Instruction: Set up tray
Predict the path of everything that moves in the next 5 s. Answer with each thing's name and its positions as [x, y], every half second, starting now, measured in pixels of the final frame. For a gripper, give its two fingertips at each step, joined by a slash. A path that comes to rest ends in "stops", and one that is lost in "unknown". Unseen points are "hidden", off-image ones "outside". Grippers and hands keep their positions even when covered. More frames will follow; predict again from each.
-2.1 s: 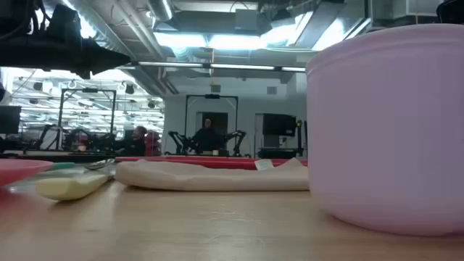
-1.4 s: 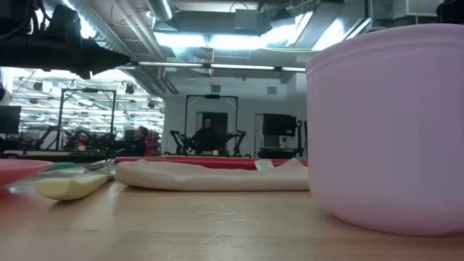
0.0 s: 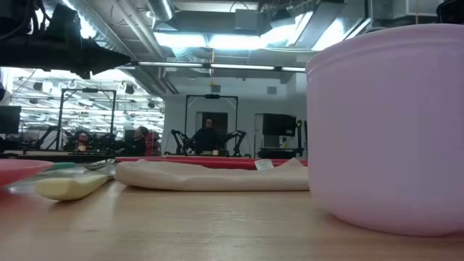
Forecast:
robot's left gripper: [129, 61]/[129, 61] [129, 61]/[129, 61] [129, 61]/[129, 61] [129, 61]/[129, 61] [129, 61]/[129, 61] [129, 61]/[129, 61] [130, 59]/[130, 59] [127, 54]/[127, 54] [129, 52]/[129, 52] [142, 50]/[142, 50] [143, 36]/[143, 36]
robot's right gripper: [410, 44]/[409, 44] [410, 44]/[409, 44] [410, 44]/[409, 44] [410, 44]/[409, 44] [410, 44]/[409, 44] [409, 40]/[408, 40] [409, 39]/[408, 39] [383, 36]/[382, 36] [372, 31]/[372, 31] [342, 13]/[342, 14] [329, 34]/[329, 35]

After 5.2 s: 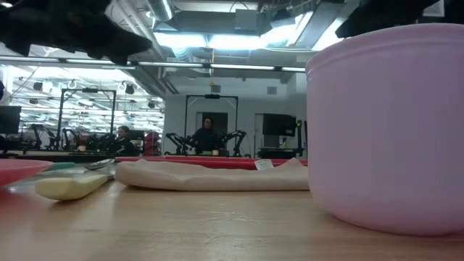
robot's left gripper: [153, 46]/[153, 46] [179, 50]/[179, 50] [186, 46]/[185, 46] [187, 49]/[186, 49] stops
robot's right gripper: [340, 35]/[340, 35] [375, 23]/[374, 23] outside outside outside outside outside outside outside outside outside

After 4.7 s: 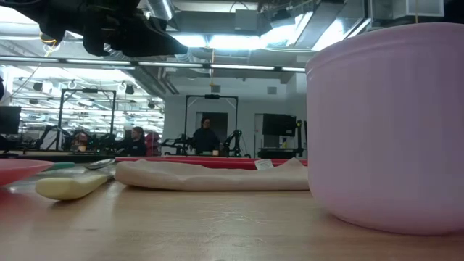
pink mug: [413, 129] [414, 129] [416, 129] [423, 117] [406, 81] [340, 9] [262, 11] [258, 45] [279, 71] [292, 86] [304, 100]
robot's left gripper: [186, 51]/[186, 51] [186, 51]/[186, 51] [186, 51]/[186, 51] [186, 51]/[186, 51] [185, 47]/[185, 47] [184, 46]/[184, 46] [179, 53]/[179, 53] [164, 34]/[164, 34] [167, 44]/[167, 43] [167, 43]/[167, 43] [171, 35]/[171, 35]
robot's right gripper: outside outside outside outside outside outside outside [300, 36]/[305, 41] [316, 78]/[320, 81] [311, 78]/[313, 80] [336, 95]/[336, 97]

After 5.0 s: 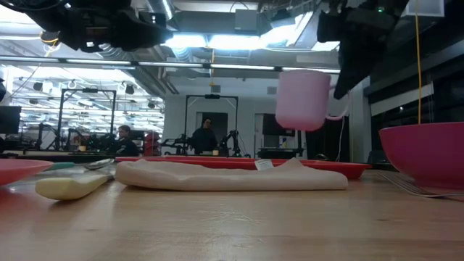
pink mug: [304, 100] [295, 88] [281, 94] [268, 101] [256, 105] [255, 103] [254, 102] [252, 102] [252, 99] [242, 101] [223, 106]
robot's left gripper: [171, 35]/[171, 35] [185, 53]/[183, 54] [210, 73]/[209, 77] [232, 62]/[228, 68] [244, 78]/[239, 85] [240, 84]/[235, 90] [240, 84]/[234, 91] [235, 90]/[234, 91] [236, 89]/[236, 89] [233, 91]/[233, 91] [213, 88]/[213, 88]
robot's right gripper: [336, 95]/[336, 97] [322, 82]/[322, 84] [308, 88]/[308, 90] [293, 98]/[293, 99] [283, 101]/[282, 102] [282, 99]/[282, 100] [282, 98]/[281, 100] [273, 86]/[272, 87] [275, 84]/[273, 87] [277, 78]/[274, 83] [274, 64]/[271, 67]

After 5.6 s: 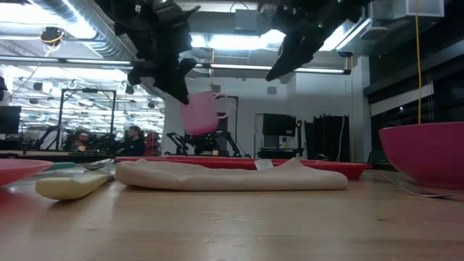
pink mug: [201, 113] [201, 124] [201, 134] [199, 140] [195, 143] [199, 144] stops
robot's left gripper: [187, 102]/[187, 102] [186, 111]/[186, 111] [193, 120]/[193, 120] [187, 132]/[187, 132] [185, 132]/[185, 132] [188, 133]/[188, 133] [186, 134]/[186, 134] [185, 136]/[185, 136] [190, 135]/[189, 136] [192, 135]/[189, 135] [197, 123]/[192, 124]
robot's right gripper: [267, 79]/[266, 80] [263, 94]/[263, 94] stops

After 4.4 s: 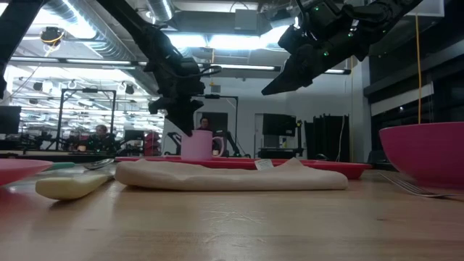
robot's left gripper: [192, 135]/[190, 135] [195, 128]/[190, 129] [201, 98]/[196, 99] [199, 92]/[199, 92] [209, 94]/[209, 94] [202, 103]/[202, 103] [158, 101]/[158, 101] [122, 103]/[122, 103] [127, 104]/[126, 104] [127, 111]/[120, 107] [125, 113]/[116, 104]
robot's right gripper: [263, 93]/[262, 93] [263, 93]/[262, 93] [263, 93]/[262, 93] [264, 95]/[264, 95] [264, 94]/[264, 94] [270, 102]/[269, 102] [269, 97]/[269, 97] [266, 92]/[266, 92] [261, 84]/[261, 84] [262, 86]/[262, 86] [263, 88]/[263, 88]

